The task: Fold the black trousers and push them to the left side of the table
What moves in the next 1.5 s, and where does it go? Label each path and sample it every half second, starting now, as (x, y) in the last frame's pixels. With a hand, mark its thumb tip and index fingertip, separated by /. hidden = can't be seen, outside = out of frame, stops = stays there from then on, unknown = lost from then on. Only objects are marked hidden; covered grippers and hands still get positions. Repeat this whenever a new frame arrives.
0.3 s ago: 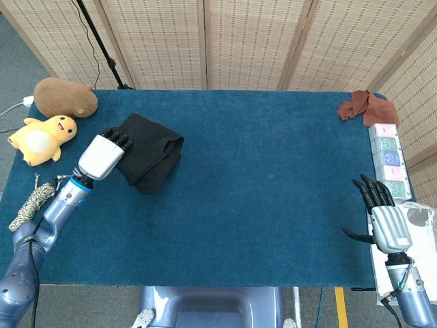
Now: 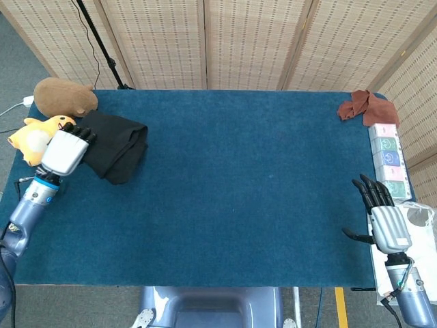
folded black trousers: (113, 146) (87, 171) (86, 181) (82, 189)
left robot hand: (92, 148)/(96, 137) (66, 170)/(68, 159) (65, 202)/(76, 162) (57, 223)/(62, 175)
right robot hand: (342, 229)/(352, 180) (340, 230)/(350, 181) (337, 232)/(345, 182) (339, 235)/(345, 186)

